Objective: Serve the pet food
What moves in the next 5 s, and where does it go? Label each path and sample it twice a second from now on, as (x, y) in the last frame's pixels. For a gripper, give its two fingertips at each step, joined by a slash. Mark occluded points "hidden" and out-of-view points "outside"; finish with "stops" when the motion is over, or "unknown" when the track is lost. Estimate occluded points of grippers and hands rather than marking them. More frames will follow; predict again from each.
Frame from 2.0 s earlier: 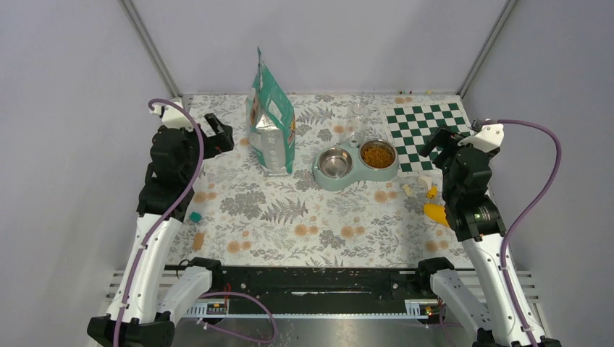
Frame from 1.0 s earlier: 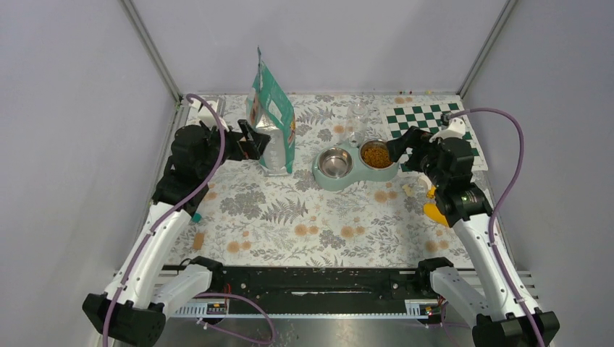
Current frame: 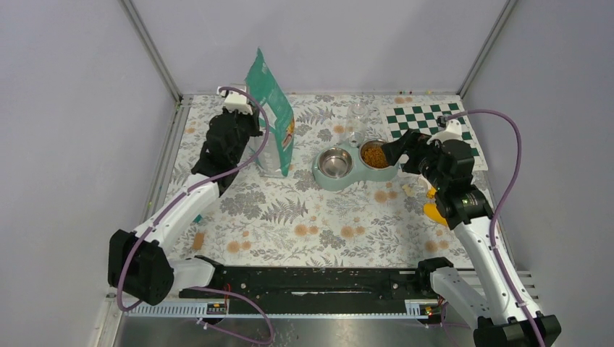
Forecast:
teal pet food bag: (271, 123) (263, 149) (262, 150) (262, 150) (262, 150) (262, 150) (262, 150) (263, 150) (267, 153) stops
mint double pet bowl: (356, 163) (356, 163) (356, 163) (356, 163) (354, 162) (349, 149) stops
robot's left gripper: (258, 108)/(258, 109) (246, 134)/(253, 134) (198, 108)/(231, 104) (185, 129)/(213, 113) (182, 134)/(208, 116) (179, 136)/(204, 117) (190, 148)/(213, 131) (227, 174)/(238, 160) (242, 176)/(249, 169) (229, 141)/(242, 130) (241, 121)/(249, 113)
robot's right gripper: (383, 146)/(407, 151) (381, 132)/(402, 138) (379, 139)/(401, 148) (371, 175)/(385, 181) (351, 188)/(370, 191) (337, 163)/(359, 165) (315, 146)/(335, 151) (279, 154)/(296, 164) (279, 153)/(296, 163) (283, 134)/(305, 139) (270, 109)/(283, 112)

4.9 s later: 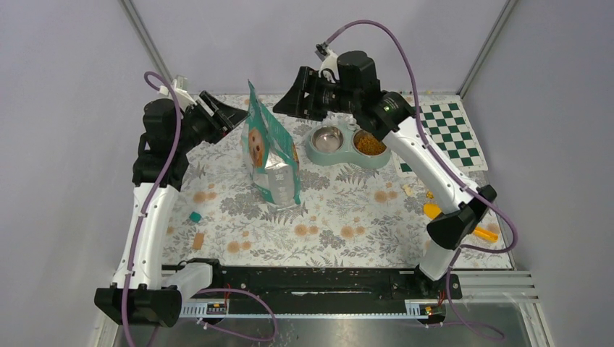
robot's left gripper: (238, 122)/(248, 113) (243, 117)/(250, 110) (246, 115)/(251, 109) (247, 115)/(252, 109) (250, 114)/(256, 108) (252, 116)/(260, 109) (254, 113)/(256, 111) (252, 114)/(256, 111) (254, 116)/(259, 112) (257, 114)/(257, 114) (260, 117)/(260, 116)
robot's right gripper: (273, 110)/(287, 113) (263, 111)/(270, 113) (261, 113)/(269, 115) (261, 114)/(266, 115) (260, 120)/(263, 121) (259, 119)/(260, 119) (259, 120)/(259, 120) (262, 119)/(262, 119) (261, 120)/(263, 121) (263, 121)/(263, 121) (266, 124)/(266, 124)

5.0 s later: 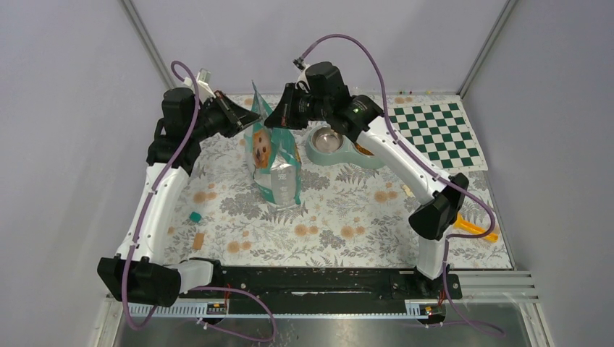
robot's left gripper: (260, 116)/(260, 116) (259, 130)/(260, 129) (257, 131)/(262, 126) (259, 128)/(264, 123) (266, 120)/(266, 119) (266, 119)/(266, 118) (266, 119)/(266, 119) (265, 120)/(265, 119) (265, 120)/(265, 119) (255, 122)/(255, 122) (256, 119)/(259, 117)
robot's right gripper: (266, 124)/(266, 124) (266, 138)/(266, 138) (264, 136)/(269, 136) (266, 136)/(271, 135) (267, 130)/(269, 130) (263, 129)/(274, 128) (263, 126)/(275, 126) (267, 126)/(273, 125) (272, 126)/(272, 126) (283, 122)/(283, 122) (271, 122)/(282, 119)

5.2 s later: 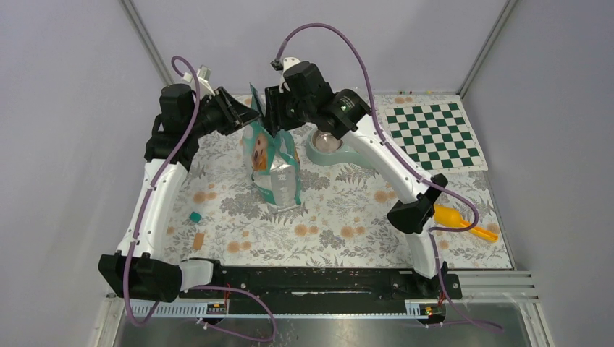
teal pet food bag: (272, 153) (272, 151) (274, 148) (277, 148) (280, 149) (278, 150) (260, 150) (238, 149) stops
robot's left gripper: (256, 116)/(260, 113) (252, 109)/(253, 109) (219, 90)/(219, 90) (225, 106)/(242, 102) (253, 112)/(271, 109) (255, 117)/(256, 117) (231, 109)/(232, 109) (198, 95)/(224, 93) (208, 96)/(236, 97) (233, 105)/(256, 108) (238, 105)/(260, 108)
robot's right gripper: (264, 124)/(277, 121) (273, 118)/(273, 118) (288, 111)/(288, 111) (282, 101)/(307, 92) (279, 110)/(304, 102) (287, 116)/(287, 116) (269, 117)/(269, 117) (244, 113)/(266, 110) (333, 123)/(361, 125) (436, 183)/(454, 206) (465, 203)/(472, 227)

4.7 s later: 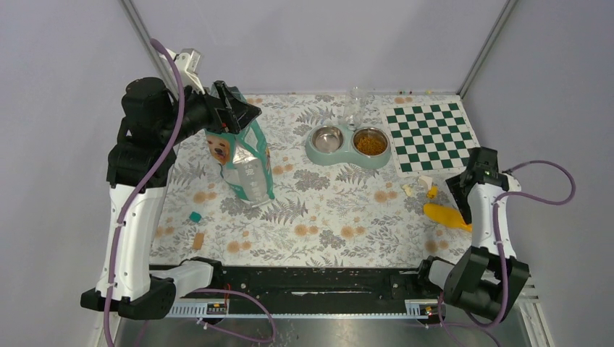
orange plastic scoop: (458, 221) (456, 221) (453, 220) (453, 215) (432, 183) (402, 158) (384, 150) (379, 144) (378, 135) (367, 129) (355, 124)
robot's left gripper: (237, 105)/(259, 108) (239, 105)/(261, 107) (241, 104)/(263, 106) (246, 106)/(268, 108) (287, 121)/(305, 124) (337, 154)/(352, 154) (358, 151)/(368, 149) (371, 151)/(372, 151) (369, 146)/(369, 146) (339, 148)/(339, 149) (327, 144)/(327, 145)
robot's right gripper: (454, 193)/(467, 218) (462, 210)/(466, 230) (461, 215)/(463, 229) (462, 215)/(463, 220) (442, 177)/(443, 182) (407, 149)/(408, 154) (387, 139)/(388, 145) (382, 133)/(383, 138) (376, 118)/(383, 140) (379, 111)/(385, 125) (380, 98)/(385, 116)

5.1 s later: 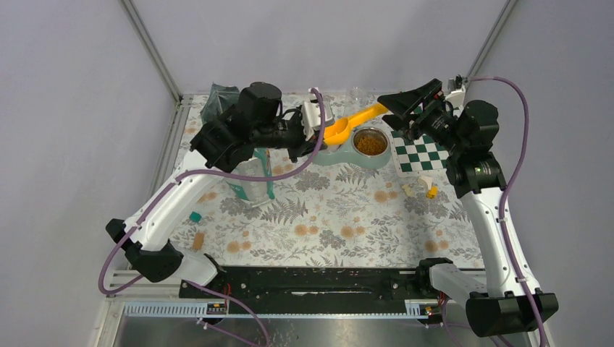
orange plastic scoop: (352, 123) (353, 128) (350, 130) (345, 133) (344, 134) (346, 126) (345, 129) (345, 130) (346, 127) (351, 126) (352, 127)
robot's left gripper: (327, 145)/(328, 147) (325, 150)/(325, 152) (328, 148)/(329, 150) (325, 151)/(325, 152) (324, 152)/(324, 153) (290, 111)/(313, 143) (194, 84)/(228, 81) (204, 118)/(214, 115) (201, 115)/(202, 114) (194, 108)/(195, 108) (223, 102)/(223, 102)
robot's right gripper: (379, 98)/(383, 116) (367, 106)/(371, 123) (355, 121)/(357, 130) (354, 123)/(356, 129) (354, 126)/(355, 130) (359, 116)/(361, 120) (360, 119)/(362, 123) (358, 120)/(361, 124) (360, 117)/(363, 121) (366, 117)/(368, 120) (367, 118)/(370, 122)

